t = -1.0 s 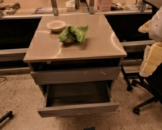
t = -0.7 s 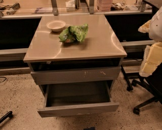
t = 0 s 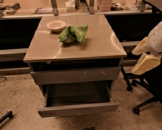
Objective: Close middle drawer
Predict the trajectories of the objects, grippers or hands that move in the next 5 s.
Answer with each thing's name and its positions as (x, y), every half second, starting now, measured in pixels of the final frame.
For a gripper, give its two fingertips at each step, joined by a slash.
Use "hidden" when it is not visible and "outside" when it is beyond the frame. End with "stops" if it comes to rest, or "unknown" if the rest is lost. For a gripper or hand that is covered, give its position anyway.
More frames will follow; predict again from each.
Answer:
white robot gripper with yellow fingers: (133, 53)/(132, 72) (120, 76)/(120, 83) (114, 88)/(115, 90) (112, 93)/(113, 95) (110, 97)/(110, 100) (104, 104)/(105, 106) (101, 110)/(102, 112) (100, 113)/(101, 115) (99, 114)/(100, 116) (98, 113)/(99, 115) (97, 110)/(98, 112)

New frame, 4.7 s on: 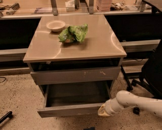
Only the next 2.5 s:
gray wooden drawer: (78, 98) (78, 96) (78, 94) (77, 90) (77, 87) (77, 84)
white robot gripper with yellow fingers: (98, 112)/(99, 115) (97, 109)/(97, 111) (97, 106)/(98, 107) (98, 102)/(99, 103) (99, 97)/(99, 99) (100, 93)/(100, 95)

